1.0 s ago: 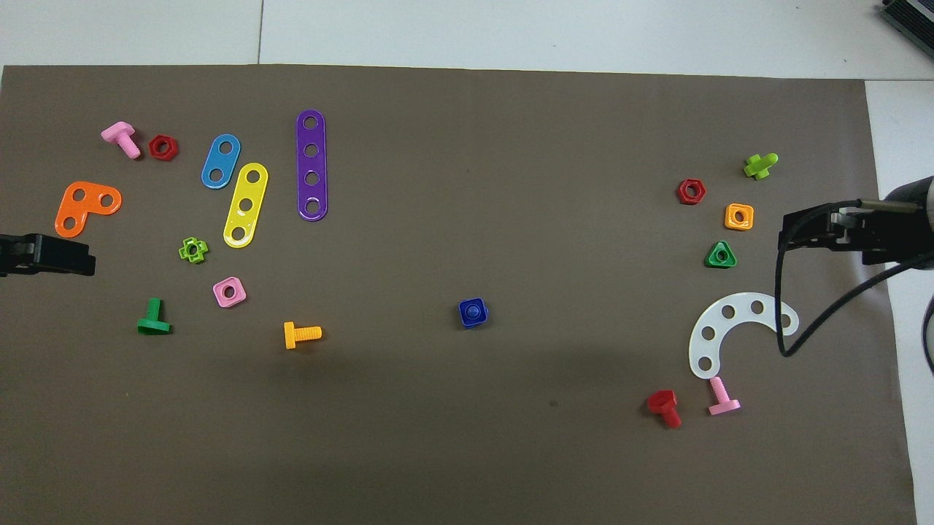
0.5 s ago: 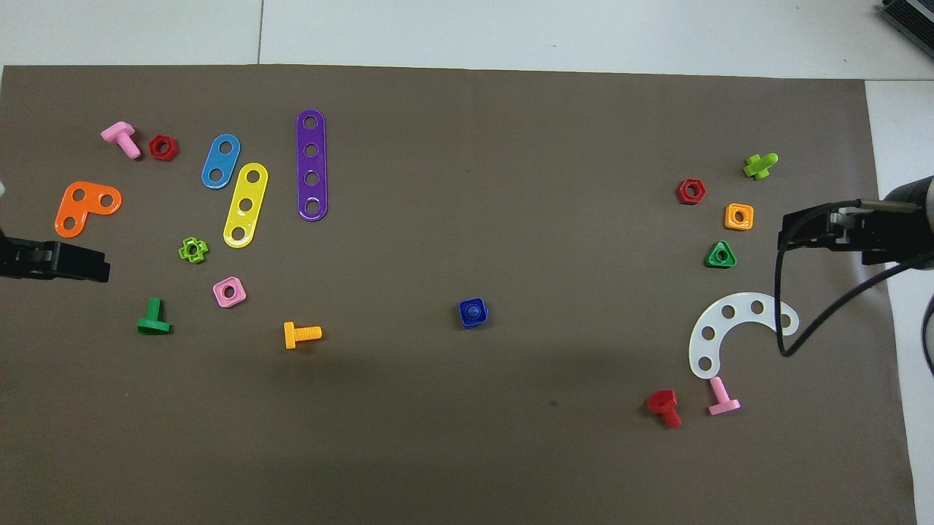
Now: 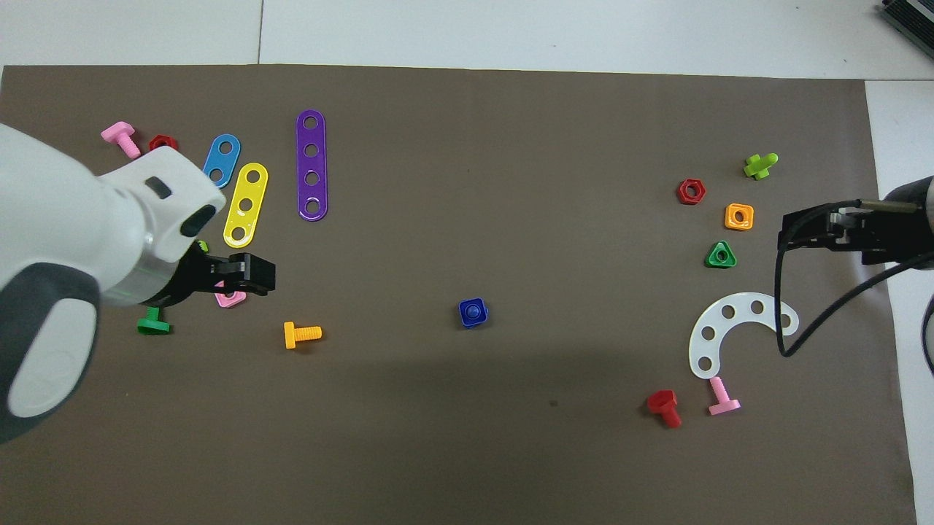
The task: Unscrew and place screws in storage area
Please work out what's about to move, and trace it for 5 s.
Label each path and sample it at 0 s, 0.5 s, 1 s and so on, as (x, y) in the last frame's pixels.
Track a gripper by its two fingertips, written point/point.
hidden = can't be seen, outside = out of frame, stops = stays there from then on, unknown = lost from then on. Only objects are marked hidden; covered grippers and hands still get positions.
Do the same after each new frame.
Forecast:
blue square nut: (473, 312) (473, 312) (473, 312) hidden hidden hidden hidden (363, 244) (305, 250) (290, 271) (290, 276)
robot's left gripper: (255, 284)/(178, 287) (420, 265)/(360, 283) (483, 275)/(437, 292) (489, 295)/(450, 307) (481, 300)/(455, 308) (479, 300)/(455, 308) (474, 281)/(449, 291) (394, 234)/(366, 242) (314, 234)/(288, 234) (301, 265)/(272, 262) (293, 255)/(240, 251)
robot's right gripper: (863, 254)/(785, 241) (863, 254)/(784, 241) (863, 254)/(785, 241) (863, 254)/(785, 241) (863, 254)/(785, 241) (864, 254)/(785, 241) (863, 254)/(784, 241) (820, 248)/(745, 240) (681, 258)/(616, 252) (547, 282)/(493, 277) (504, 295)/(457, 293)

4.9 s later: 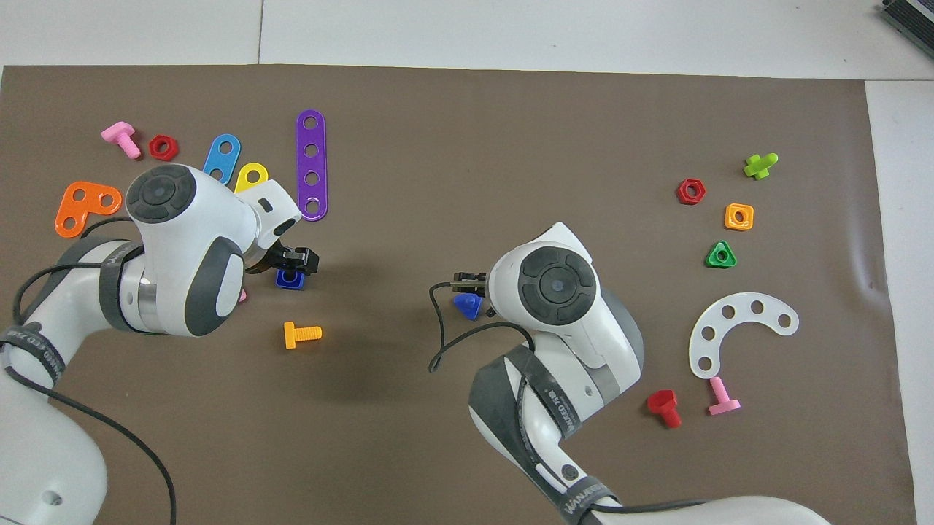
blue triangle-head screw: (467, 305) hidden hidden hidden hidden (601, 236) (638, 243) (660, 251) stops
robot's left gripper: (303, 260)/(252, 254) (203, 250)/(145, 244) (97, 265)/(39, 259) (80, 271)/(12, 267) (82, 280)/(5, 273) (81, 283)/(2, 274) (81, 285)/(2, 276) (81, 285)/(2, 276) (81, 285)/(2, 277) (81, 285)/(2, 276) (67, 286)/outside
robot's right gripper: (511, 292)/(463, 288) (494, 303)/(455, 301) (490, 300)/(457, 298) (478, 298)/(468, 297) (488, 285)/(478, 284) (587, 231)/(576, 229) (673, 226)/(663, 224) (673, 245)/(663, 243) (701, 239)/(657, 227) (767, 232)/(706, 215) (859, 220)/(785, 196)

